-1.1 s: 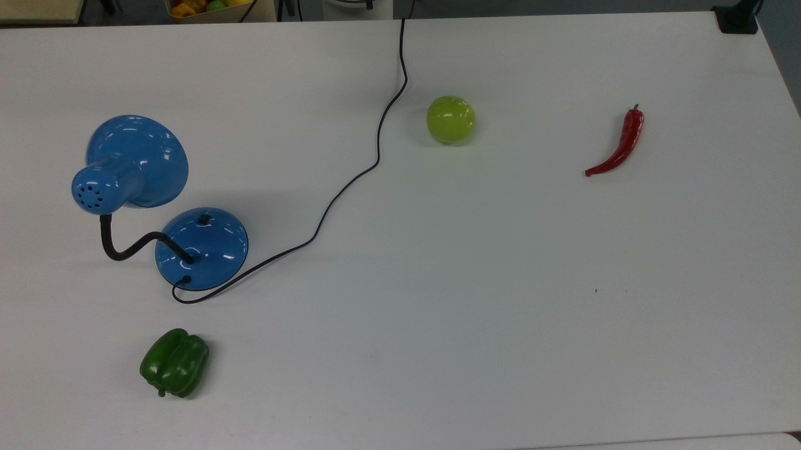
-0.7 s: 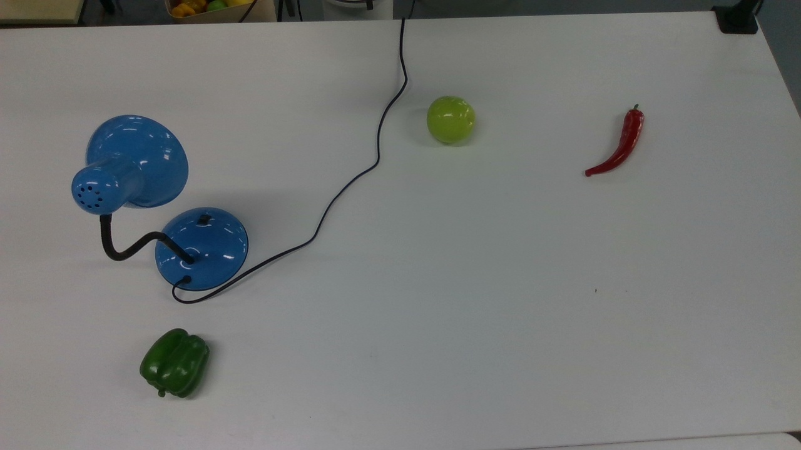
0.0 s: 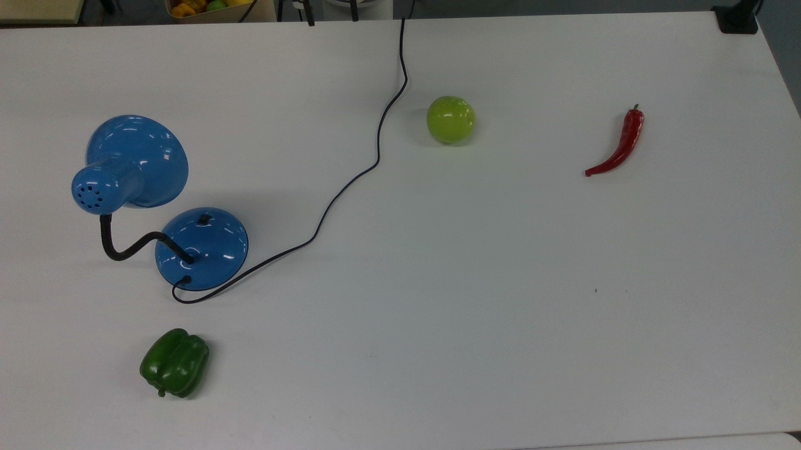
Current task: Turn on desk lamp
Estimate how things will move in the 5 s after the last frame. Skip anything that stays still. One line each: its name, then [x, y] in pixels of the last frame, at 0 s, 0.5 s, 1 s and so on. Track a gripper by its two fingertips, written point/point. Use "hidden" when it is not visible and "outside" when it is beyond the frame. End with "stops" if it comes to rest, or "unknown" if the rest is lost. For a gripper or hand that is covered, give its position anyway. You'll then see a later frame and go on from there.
gripper: [310, 19]/[349, 14] [331, 19]/[332, 19] [324, 27]/[325, 27] [275, 47]/[275, 47] [269, 98]/[269, 98] [249, 144]/[249, 144] [222, 183]/[223, 183] [211, 199]/[211, 200] [200, 219]/[200, 219] stops

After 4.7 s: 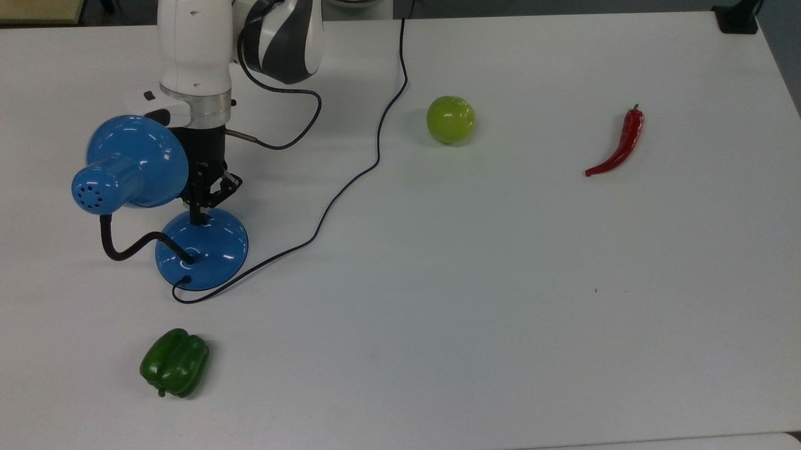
gripper: [199, 223]/[200, 223] [201, 222]/[201, 222] [200, 221]/[200, 221] [199, 221]/[200, 221] [199, 221]/[200, 221] [199, 221]/[200, 221] [199, 222]/[200, 222] [199, 222]/[199, 222] [200, 206]/[201, 206] [217, 157]/[217, 158] [245, 96]/[250, 96]

